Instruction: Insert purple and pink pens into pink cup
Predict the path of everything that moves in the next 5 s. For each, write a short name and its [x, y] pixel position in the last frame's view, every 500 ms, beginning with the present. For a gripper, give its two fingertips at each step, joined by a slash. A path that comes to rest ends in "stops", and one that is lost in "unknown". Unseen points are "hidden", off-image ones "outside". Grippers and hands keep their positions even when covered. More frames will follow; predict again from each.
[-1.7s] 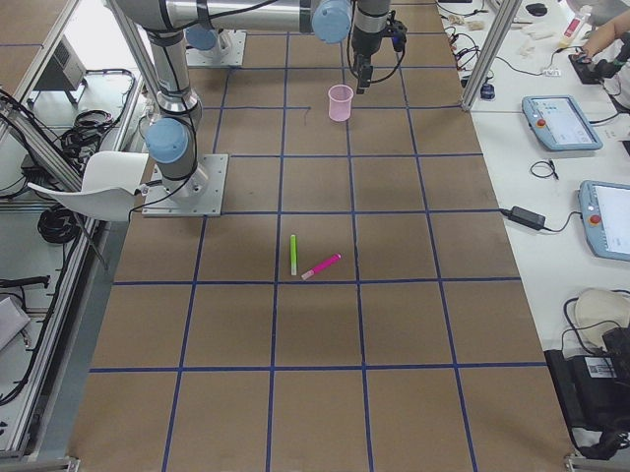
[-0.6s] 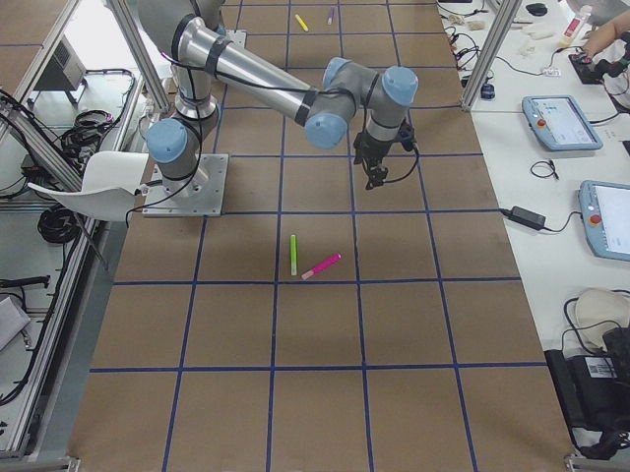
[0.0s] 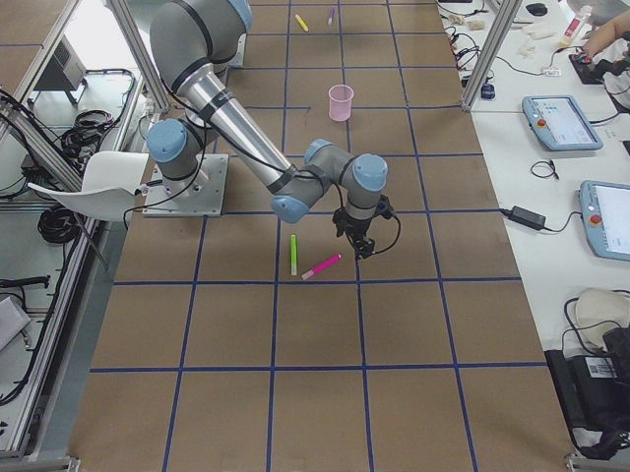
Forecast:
pink pen: [321, 266] [322, 268] [323, 270] [330, 265] [358, 227] [373, 137] [362, 106] [351, 76] [348, 74] [348, 82] [346, 88]
right gripper: [360, 259]/[367, 254] [352, 260]/[358, 256] [344, 261]/[348, 258] [344, 255]/[347, 252] [371, 216]/[374, 213] [384, 124]/[386, 121] [372, 94]/[373, 91] [359, 64]/[361, 62] [356, 62]/[356, 59] [355, 68]/[355, 66] [353, 75]/[353, 71]

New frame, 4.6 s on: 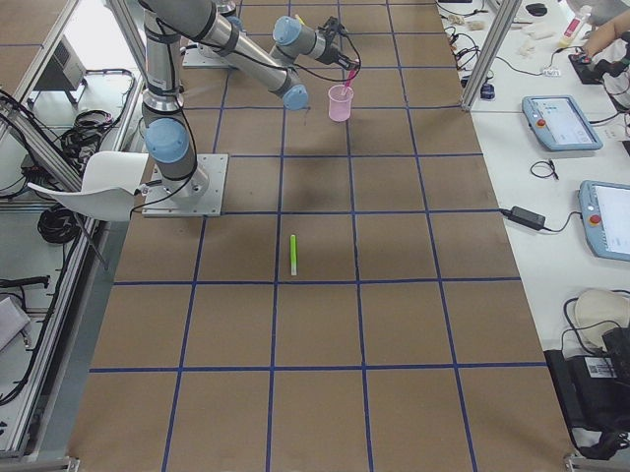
pink pen: [348, 84] [346, 89] [344, 95] [343, 101] stops
purple pen: hidden hidden hidden [340, 8] [338, 24] [336, 41] [335, 58] [337, 72] [337, 83] [338, 93] [339, 101]
right gripper: [354, 70]/[354, 67] [353, 76]/[353, 72] [352, 82]/[352, 77] [351, 88]/[351, 82] [357, 91]/[357, 84] [364, 94]/[365, 86] stops

